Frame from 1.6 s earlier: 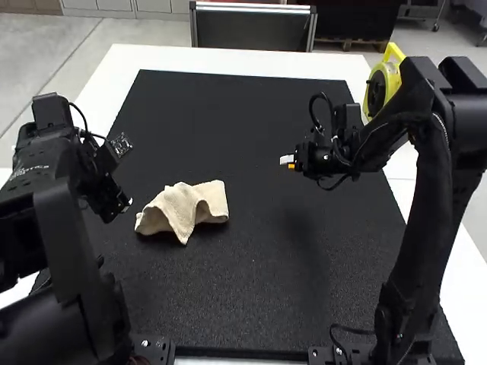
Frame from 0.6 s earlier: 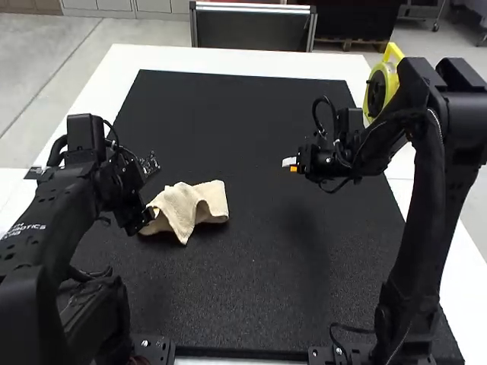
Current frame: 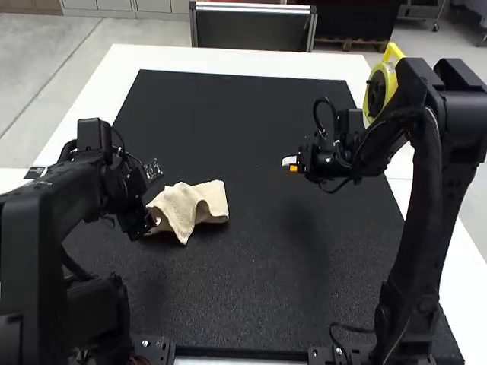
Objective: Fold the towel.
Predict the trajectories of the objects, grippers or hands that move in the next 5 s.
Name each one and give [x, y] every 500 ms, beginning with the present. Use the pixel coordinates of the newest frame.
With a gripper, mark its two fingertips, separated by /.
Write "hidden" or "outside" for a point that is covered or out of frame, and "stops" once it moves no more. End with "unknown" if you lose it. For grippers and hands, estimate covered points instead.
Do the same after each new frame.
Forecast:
beige towel: [183, 208] [183, 208] [183, 208] [182, 207] [182, 206] [180, 202] [179, 200] [178, 197] [178, 196] [177, 195] [179, 199]
robot's left gripper: [141, 182]/[159, 216] [144, 187]/[156, 211] [145, 191]/[154, 208] [147, 190]/[151, 197] [149, 189]/[149, 189] [149, 178]/[149, 178] [150, 174]/[150, 174] [150, 169]/[150, 169] [150, 164]/[150, 164] [148, 157]/[152, 162] [133, 150]/[156, 177]

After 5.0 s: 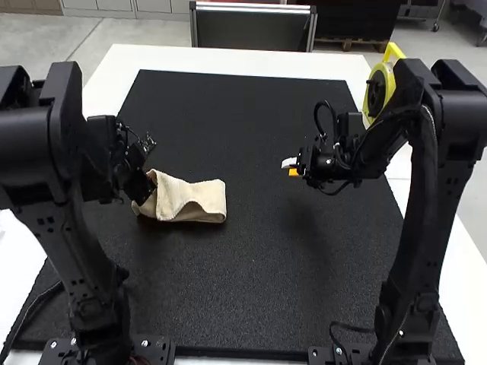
robot's left gripper: [133, 150]/[156, 177] [125, 148]/[149, 174] [118, 132]/[143, 159] [114, 131]/[140, 157] [97, 119]/[124, 140] [141, 133]/[141, 133] [168, 170]/[168, 170] [168, 179]/[168, 179] [170, 184]/[170, 184] [164, 187]/[164, 187] [157, 192]/[157, 192]

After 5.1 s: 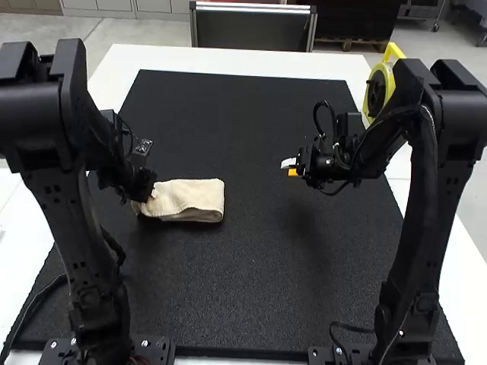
robot's left gripper: [156, 191]/[156, 191] [148, 188]/[148, 188] [144, 178]/[144, 178] [128, 130]/[145, 134] [120, 75]/[153, 83] [104, 70]/[144, 79] [102, 91]/[144, 98] [93, 95]/[138, 99] [82, 105]/[131, 105] [89, 117]/[135, 115] [108, 134]/[149, 135]
robot's right gripper: [284, 161]/[291, 165] [284, 161]/[291, 165] [284, 161]/[291, 165] [284, 159]/[291, 163] [293, 111]/[305, 114] [318, 105]/[340, 109] [337, 96]/[363, 99] [351, 95]/[382, 95] [368, 106]/[405, 104] [374, 120]/[417, 112] [365, 161]/[403, 157]

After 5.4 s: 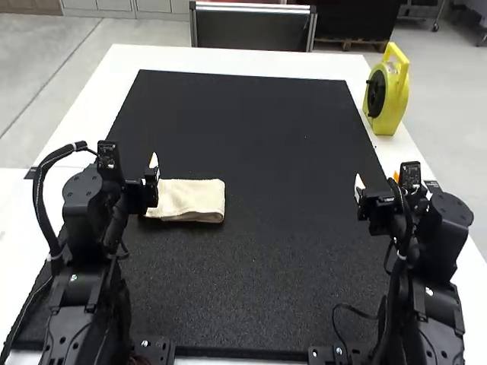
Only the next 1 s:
robot's right gripper: [360, 176]/[397, 168] [360, 177]/[397, 167] [350, 176]/[386, 166]

